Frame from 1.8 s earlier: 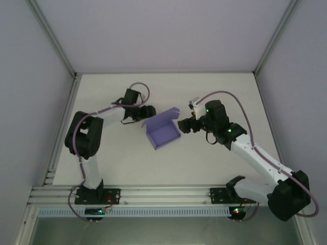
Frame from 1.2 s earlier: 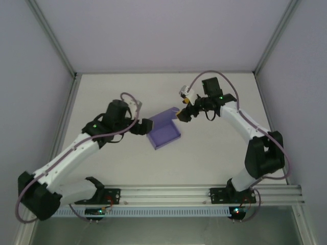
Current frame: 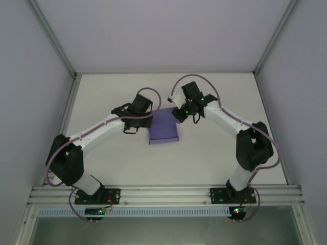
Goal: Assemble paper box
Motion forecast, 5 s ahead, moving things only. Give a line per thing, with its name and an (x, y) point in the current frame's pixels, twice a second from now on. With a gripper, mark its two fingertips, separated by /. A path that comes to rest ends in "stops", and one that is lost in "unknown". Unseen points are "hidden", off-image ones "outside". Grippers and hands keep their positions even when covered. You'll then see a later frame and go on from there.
purple paper box: (163, 127) (163, 116) (164, 114) (163, 121) (162, 124) (161, 126) stops
robot's left gripper: (147, 117)/(147, 117) (149, 105)/(149, 105) (152, 103)/(152, 103) (151, 117)/(151, 117) (149, 133)/(151, 133) (137, 135)/(154, 132) (137, 117)/(151, 114) (147, 121)/(156, 118) (150, 121)/(154, 119) (149, 121)/(151, 120) (149, 121)/(151, 119)
robot's right gripper: (173, 113)/(174, 112) (173, 105)/(174, 104) (174, 102)/(175, 102) (175, 114)/(175, 114) (174, 129)/(174, 129) (173, 130)/(174, 130) (172, 130)/(173, 130) (167, 140)/(177, 134) (177, 138)/(194, 134) (174, 128)/(188, 132) (167, 119)/(171, 124)

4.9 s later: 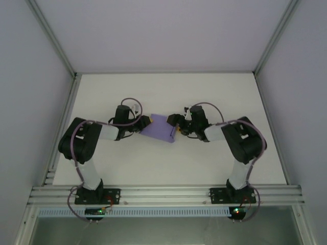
purple paper box: (159, 128) (160, 123) (172, 114) (181, 116) (180, 115) (177, 119) (168, 132) (165, 136) stops
robot's left gripper: (149, 121)/(151, 120) (145, 122)/(151, 118) (154, 105)/(166, 121) (169, 110)/(172, 130) (167, 110)/(170, 120) (164, 113)/(166, 122) (159, 128)/(159, 136) (157, 133)/(158, 139) stops
robot's right gripper: (166, 120)/(174, 126) (168, 119)/(170, 123) (179, 107)/(182, 112) (187, 110)/(190, 117) (186, 108)/(189, 116) (189, 104)/(194, 120) (202, 101)/(217, 103) (175, 131)/(183, 118) (180, 127)/(186, 119) (180, 127)/(184, 123) (179, 127)/(180, 126)

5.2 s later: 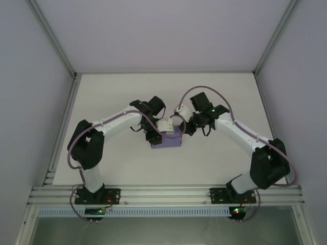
robot's left gripper: (159, 134)/(160, 140) (159, 134)/(160, 140) (159, 133)/(160, 140) (160, 132)/(161, 138) (160, 132)/(161, 139) (160, 131)/(162, 139) (160, 118)/(164, 136) (141, 124)/(148, 132) (146, 126)/(150, 131) (149, 127)/(149, 127) (150, 127)/(150, 127)

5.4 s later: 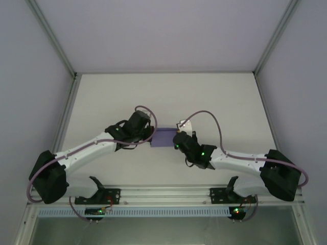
purple paper box: (165, 137) (164, 138) (163, 138) (163, 139) (162, 140) stops
robot's left gripper: (150, 128)/(150, 128) (149, 128)/(149, 128) (149, 129)/(149, 129) (148, 133)/(148, 133) (148, 133)/(148, 133) (145, 134)/(145, 134) (145, 135)/(145, 135) (143, 137)/(143, 137) (140, 136)/(140, 136) (144, 135)/(144, 135) (144, 135)/(144, 135)
robot's right gripper: (180, 131)/(180, 131) (179, 132)/(179, 132) (179, 132)/(180, 132) (179, 132)/(179, 132) (179, 134)/(179, 134) (176, 135)/(177, 135) (176, 135)/(176, 135) (173, 137)/(175, 136) (171, 134)/(177, 132) (175, 122)/(182, 121) (173, 125)/(179, 124)

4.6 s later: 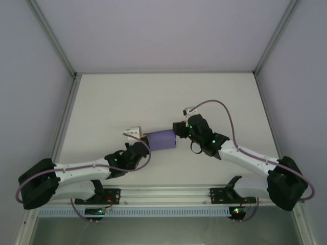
purple paper box: (160, 140) (160, 140) (159, 140) (158, 139) (157, 139) (156, 139) stops
robot's left gripper: (144, 135)/(144, 135) (144, 135)/(144, 135) (141, 139)/(146, 139) (136, 135)/(150, 135) (133, 138)/(144, 134) (138, 138)/(143, 136) (141, 134)/(141, 134) (134, 137)/(141, 135) (135, 140)/(141, 137) (140, 134)/(141, 133) (131, 133)/(143, 130)
robot's right gripper: (174, 123)/(182, 121) (173, 125)/(179, 124) (173, 129)/(178, 128) (172, 129)/(177, 128) (171, 130)/(176, 129) (170, 131)/(175, 130) (170, 131)/(175, 130) (170, 130)/(175, 129) stops

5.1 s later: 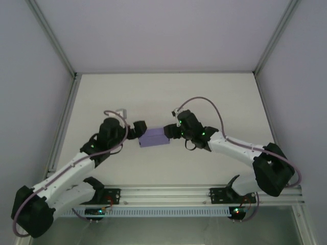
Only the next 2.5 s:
purple paper box: (154, 137) (154, 137) (156, 134) (159, 131) (162, 133) (162, 134)
robot's left gripper: (128, 123)/(143, 120) (100, 116)/(117, 108) (100, 131)/(115, 122) (101, 131)/(116, 122) (101, 129)/(117, 120) (81, 125)/(99, 117)
robot's right gripper: (166, 128)/(175, 125) (150, 133)/(152, 116) (153, 139)/(152, 130) (158, 128)/(158, 121) (163, 148)/(161, 130) (208, 121)/(226, 117)

